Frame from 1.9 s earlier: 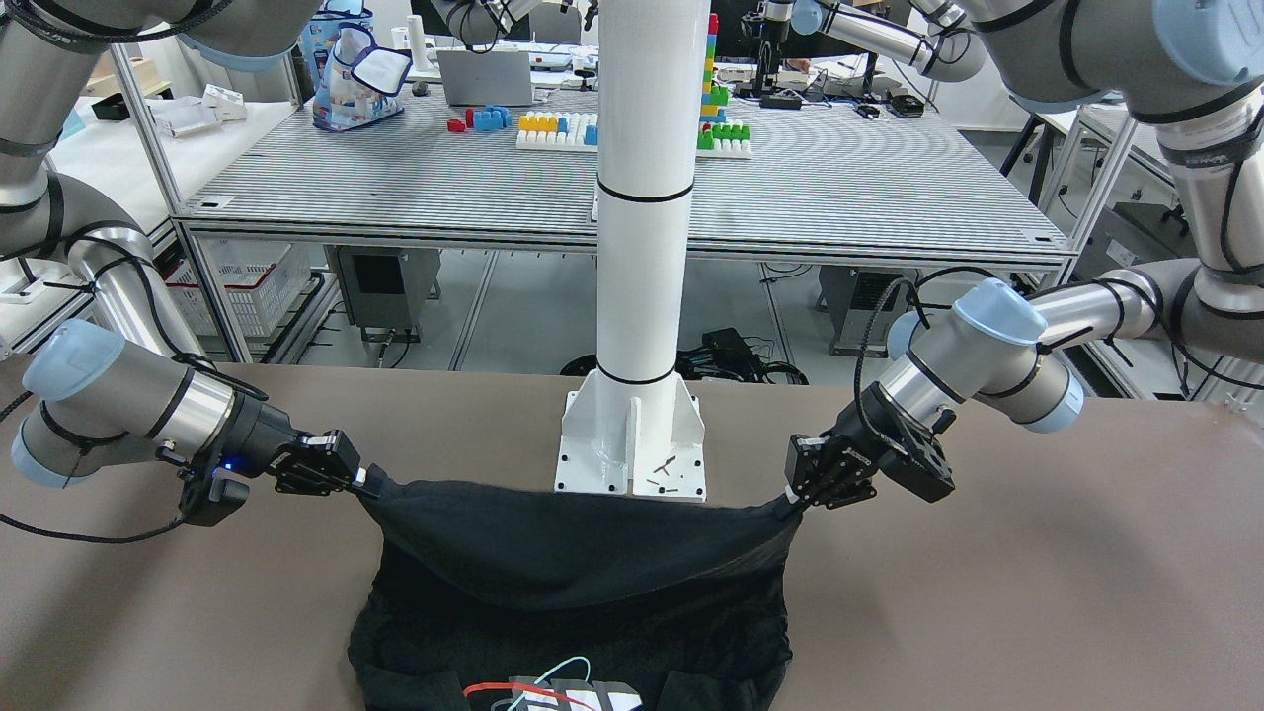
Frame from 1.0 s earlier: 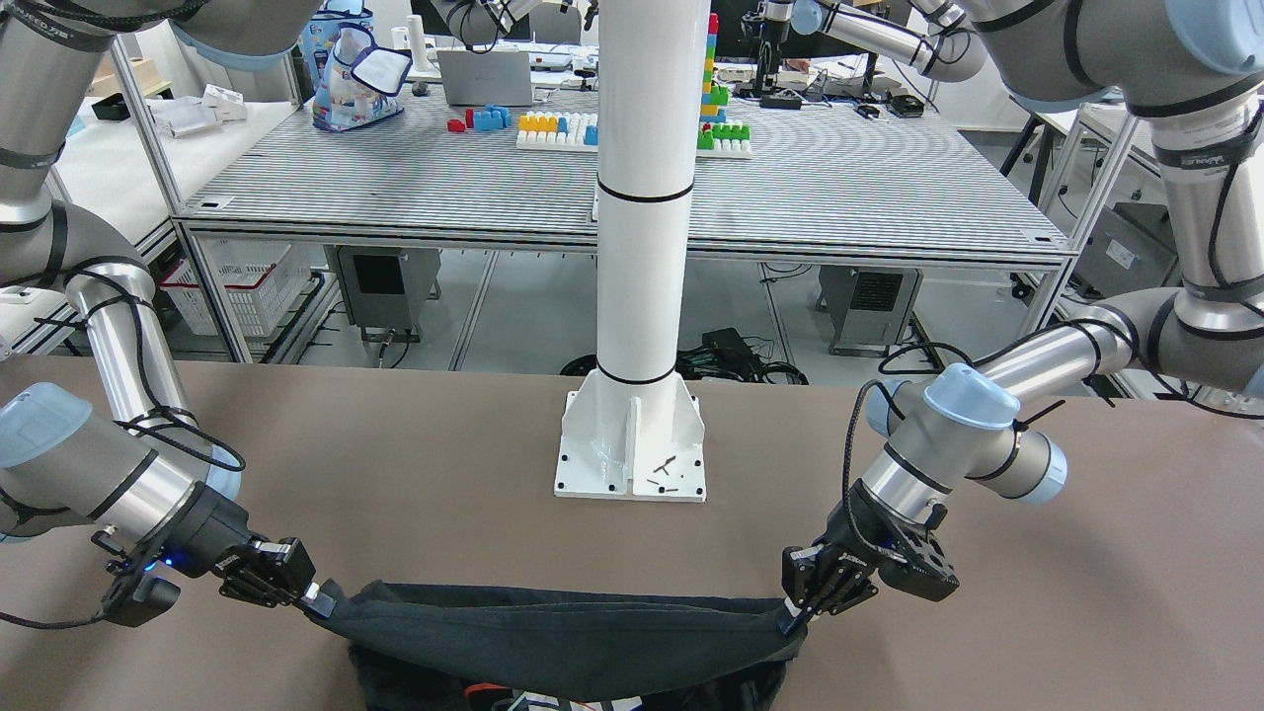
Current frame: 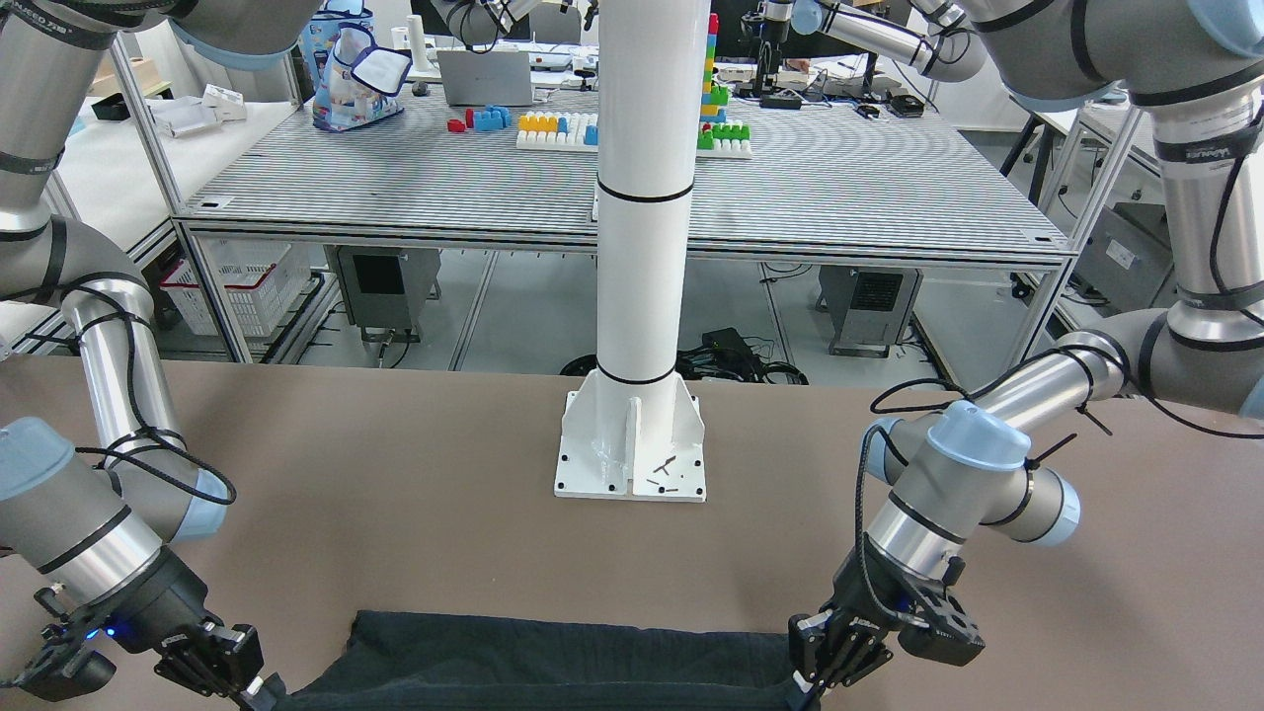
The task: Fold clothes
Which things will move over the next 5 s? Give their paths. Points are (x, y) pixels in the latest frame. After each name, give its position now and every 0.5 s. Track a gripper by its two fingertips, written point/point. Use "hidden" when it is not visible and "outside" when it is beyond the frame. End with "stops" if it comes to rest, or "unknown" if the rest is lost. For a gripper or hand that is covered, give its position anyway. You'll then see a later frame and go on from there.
left gripper: (280, 697)/(269, 707) (269, 705)/(257, 709) outside outside outside outside outside (335, 700)/(307, 708) (347, 683)/(321, 691) (359, 667)/(334, 675) (366, 657)/(346, 665)

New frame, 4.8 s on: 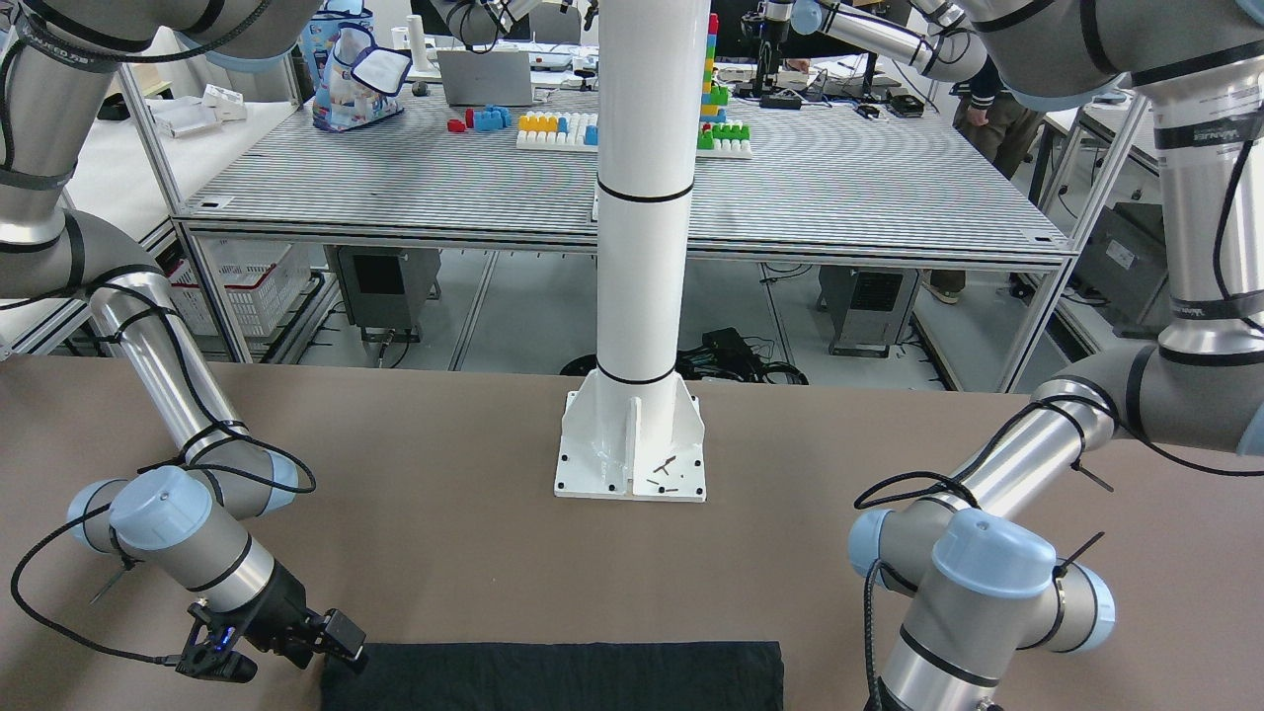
black T-shirt: (553, 677) (553, 677) (553, 677) (543, 658) (532, 636) (532, 619) stops
left gripper: (365, 658)/(342, 666) (367, 657)/(351, 665) (369, 656)/(360, 664) (404, 590)/(397, 598) (444, 514)/(438, 521) (480, 458)/(474, 467) (502, 456)/(478, 477) (496, 495)/(450, 523) (476, 540)/(420, 562) (474, 548)/(417, 569) (473, 557)/(414, 577)
right gripper: outside outside outside outside outside outside outside outside (787, 702)/(842, 708) (776, 689)/(832, 695) (766, 676)/(823, 682)

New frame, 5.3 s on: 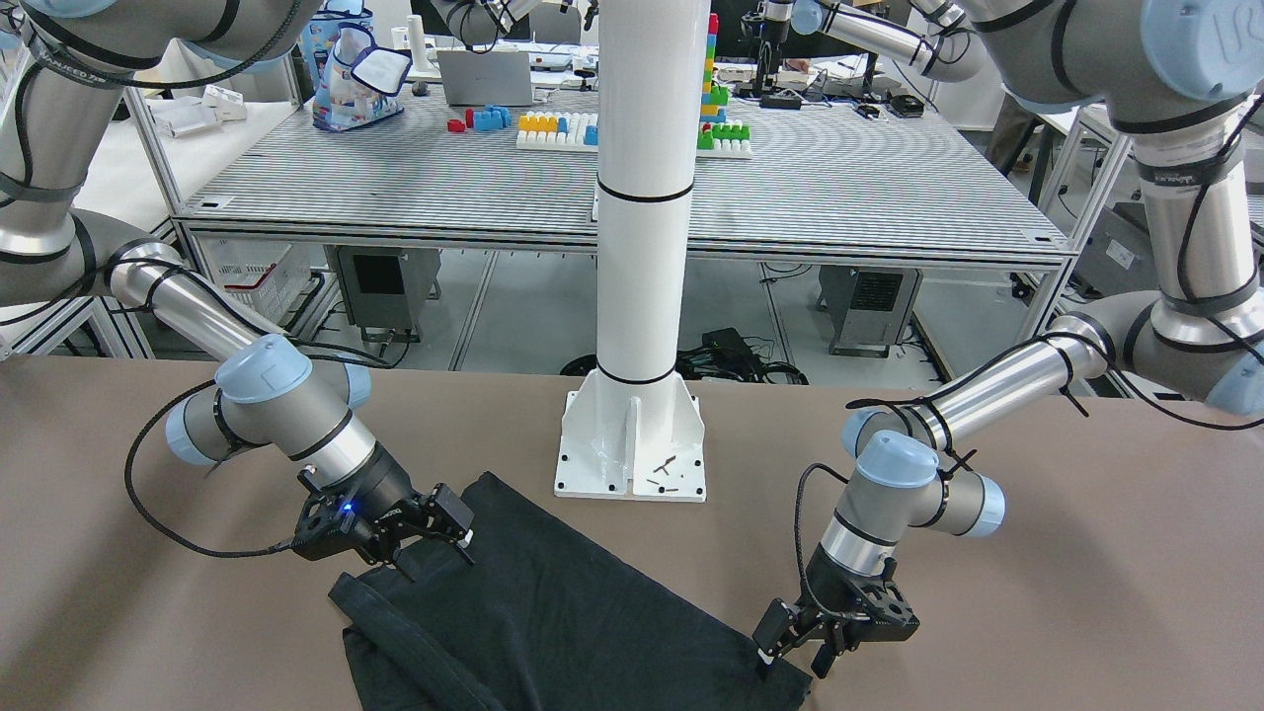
black T-shirt: (539, 620) (539, 620) (539, 620) (546, 621) (556, 625) (567, 631) (576, 636) (581, 640) (587, 643) stops
left gripper: (472, 561)/(413, 581) (474, 564)/(414, 582) (476, 566)/(415, 584) (476, 567)/(416, 585) (477, 566)/(417, 585) (479, 565)/(417, 585) (482, 575)/(418, 594) (487, 594)/(420, 614) (491, 614)/(422, 634) (494, 626)/(423, 646) outside
right gripper: (760, 670)/(818, 675) (765, 673)/(801, 678) (770, 677)/(785, 681) (788, 689)/(798, 693) (800, 697)/(810, 701) outside outside outside outside outside outside

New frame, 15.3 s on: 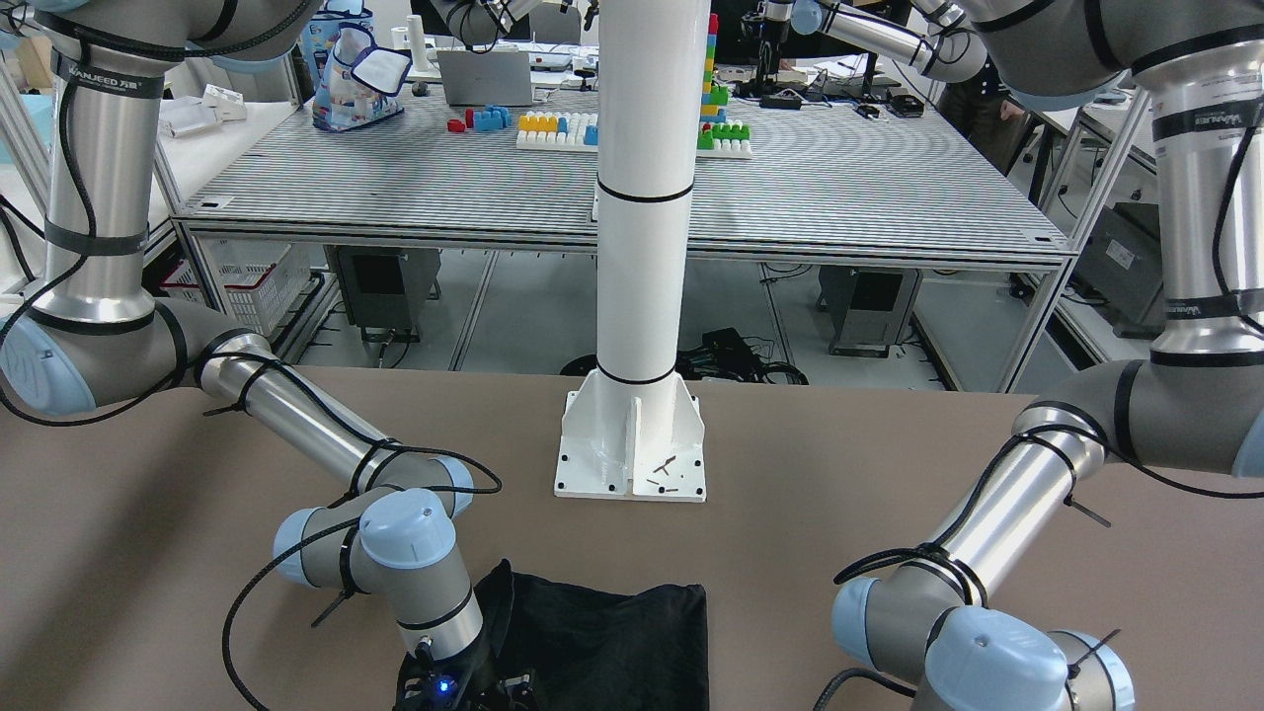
left gripper: outside outside outside (521, 663)/(457, 685) (515, 662)/(453, 683) (508, 661)/(449, 681) (503, 656)/(447, 673) (501, 640)/(449, 649) (506, 622)/(458, 626) (526, 598)/(479, 602) (541, 579)/(496, 583)

